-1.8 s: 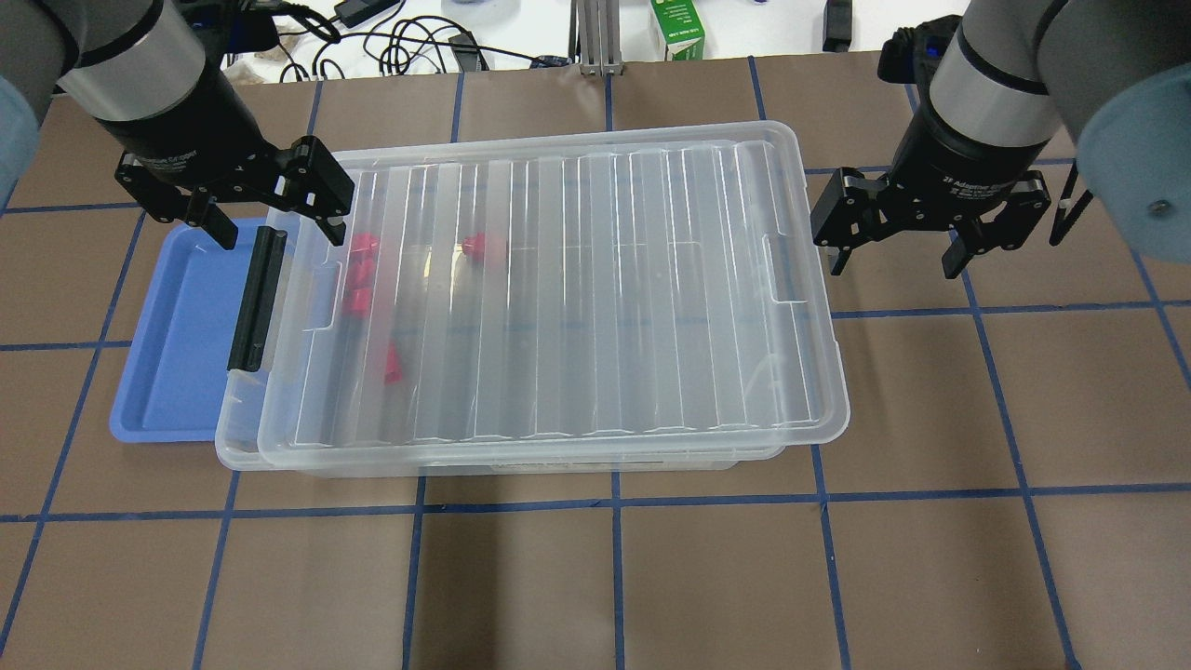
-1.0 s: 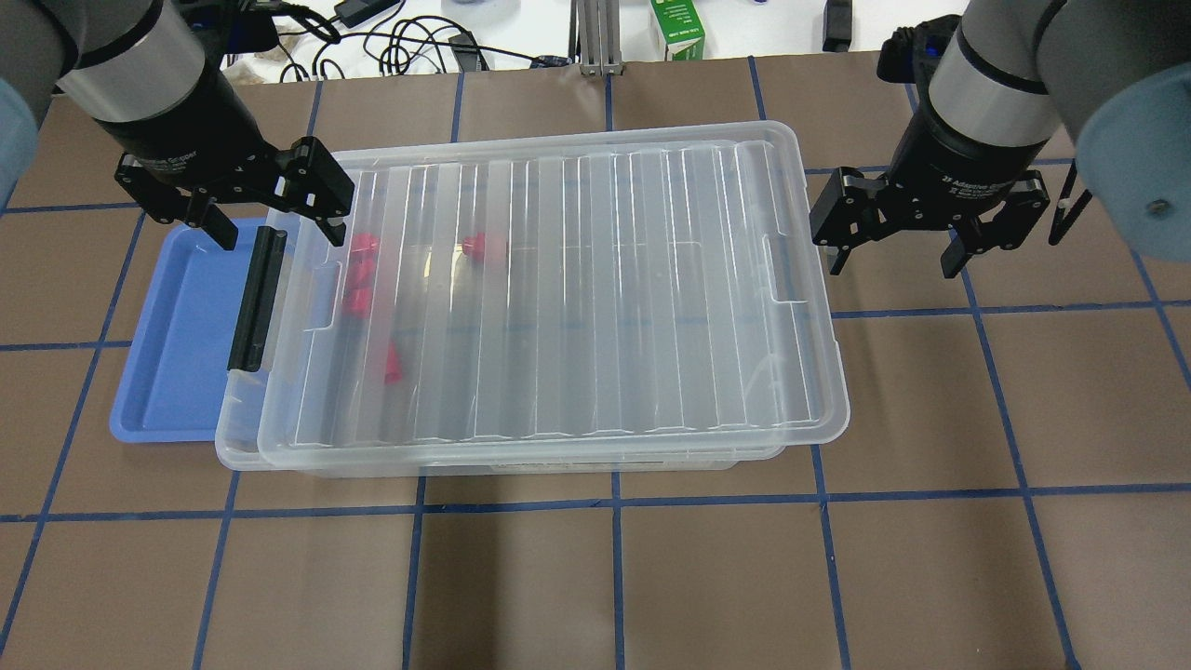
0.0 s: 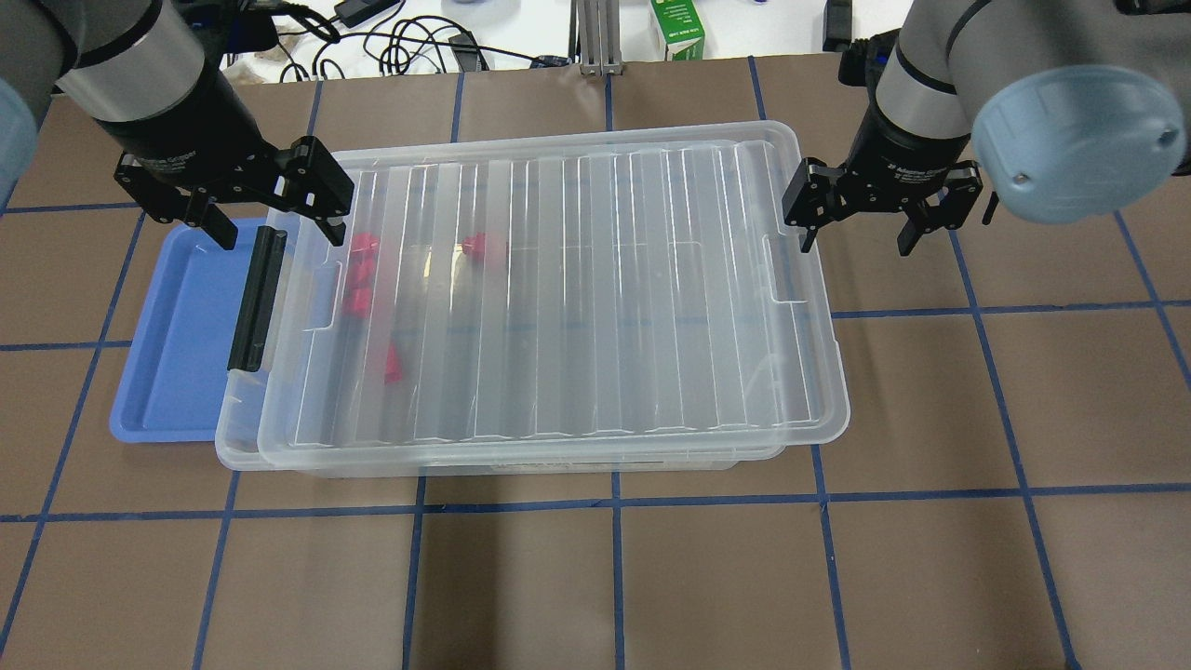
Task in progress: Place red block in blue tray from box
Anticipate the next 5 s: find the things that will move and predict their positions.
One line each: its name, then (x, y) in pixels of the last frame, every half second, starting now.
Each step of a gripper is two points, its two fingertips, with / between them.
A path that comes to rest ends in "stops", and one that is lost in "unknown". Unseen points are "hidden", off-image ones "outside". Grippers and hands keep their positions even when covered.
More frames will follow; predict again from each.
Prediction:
clear plastic box lid: (553, 292) (553, 292) (553, 292) (553, 292) (553, 292) (553, 292) (568, 291) (591, 289) (631, 288) (666, 287) (696, 286)
robot's right gripper: (807, 244)/(897, 248) (794, 237)/(876, 238) (790, 240)/(869, 240) (791, 238)/(869, 238) (792, 233)/(871, 233) (798, 233)/(876, 234) (806, 233)/(884, 232) (831, 227)/(909, 225) (868, 220)/(947, 217) (900, 219)/(979, 213) (934, 218)/(1013, 211)

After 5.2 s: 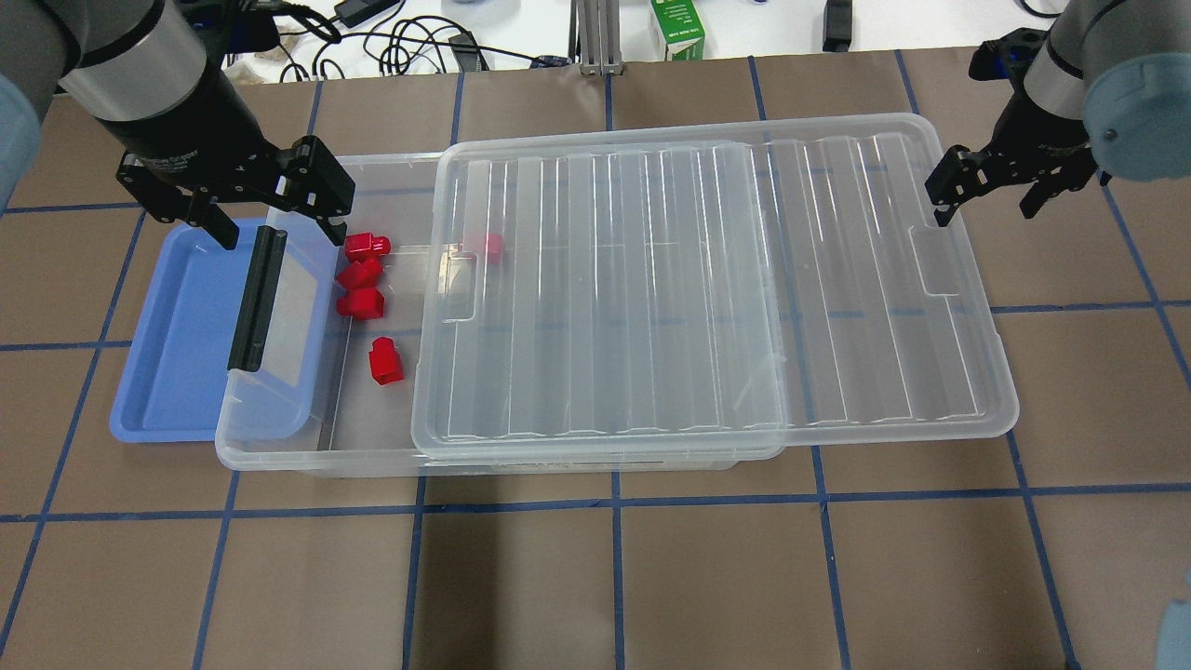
robot's left gripper: (240, 241)/(338, 237) (248, 244)/(345, 236) (292, 277)/(377, 269) (335, 322)/(408, 315) (346, 340)/(416, 332) (346, 348)/(416, 340) (345, 354)/(413, 343) (346, 362)/(413, 348) (352, 373)/(417, 357) (358, 378)/(419, 363) (376, 377)/(406, 370)
robot's right gripper: (943, 218)/(1022, 211) (951, 216)/(1031, 208) (953, 213)/(1034, 205) (960, 191)/(1045, 183) (947, 192)/(1043, 189) (917, 200)/(1012, 197) (910, 203)/(1005, 201) (885, 209)/(980, 206) stops

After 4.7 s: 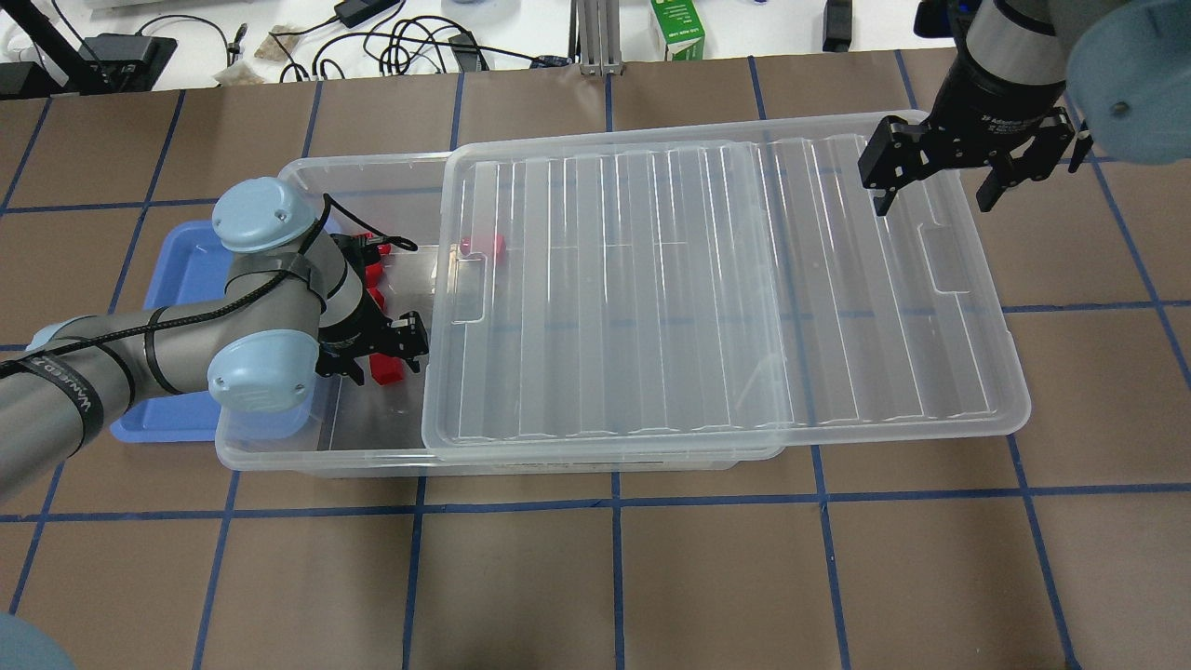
red block: (385, 361) (366, 340) (348, 319) (307, 295) (247, 269) (168, 256) (134, 273) (181, 296) (210, 330) (212, 354) (212, 354)
robot's left gripper: (362, 379)/(417, 365) (378, 375)/(402, 369) (347, 343)/(371, 337) (315, 317)/(343, 309) (274, 292)/(305, 285) (141, 269)/(173, 270) (103, 290)/(130, 293) (168, 316)/(190, 321) (187, 335)/(210, 339) (139, 304)/(200, 310) (113, 274)/(185, 278)
robot's right gripper: (882, 208)/(977, 204) (882, 208)/(977, 204) (883, 207)/(977, 203) (884, 207)/(979, 202) (885, 205)/(979, 201) (905, 202)/(999, 196) (974, 195)/(1064, 186) (1030, 207)/(1114, 194) (1031, 223)/(1110, 213) (992, 241)/(1068, 237) (979, 250)/(1054, 246)

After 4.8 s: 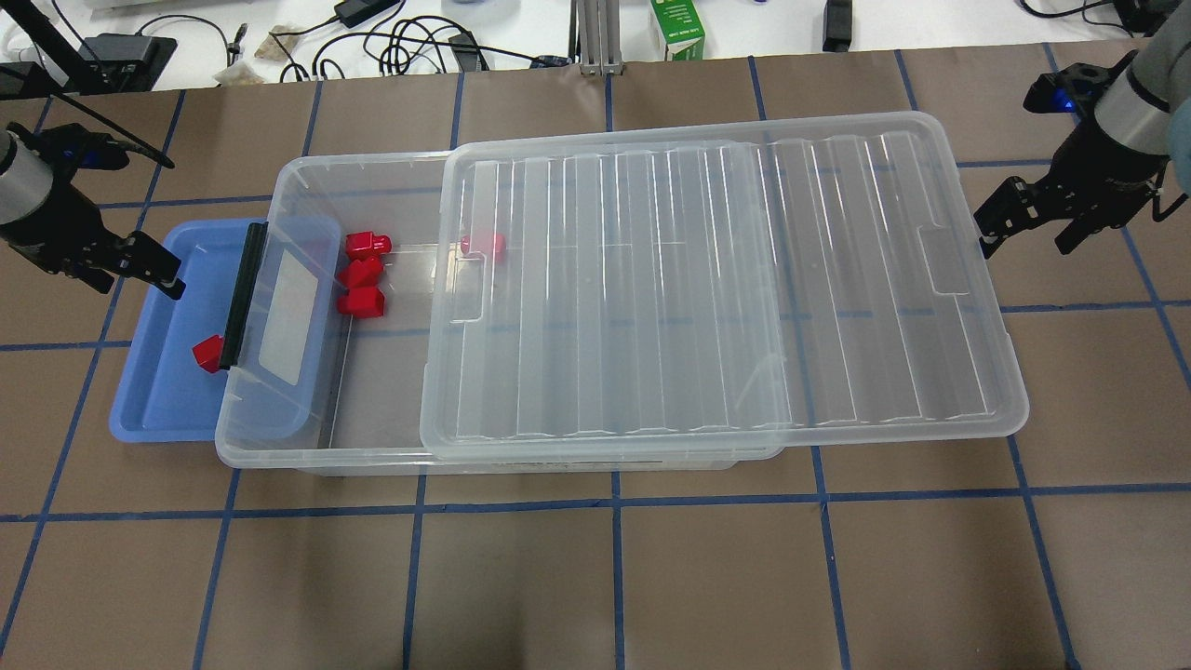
clear plastic box lid: (722, 283) (691, 284) (660, 286) (623, 288) (584, 291) (561, 292) (553, 293) (545, 294) stops
robot's left gripper: (114, 289)/(181, 294) (130, 241)/(214, 242) (212, 212)/(307, 210) (248, 213)/(345, 216) (217, 188)/(315, 181) (209, 187)/(307, 177) (210, 189)/(307, 178) (210, 190)/(307, 180) stops
robot's right gripper: (984, 250)/(1058, 246) (962, 247)/(1038, 243) (927, 245)/(1004, 243) (888, 245)/(965, 245) (848, 248)/(926, 250) (824, 250)/(903, 253) (811, 251)/(889, 255) (823, 219)/(905, 221) (850, 207)/(946, 211) (842, 236)/(943, 240) (835, 243)/(936, 246)

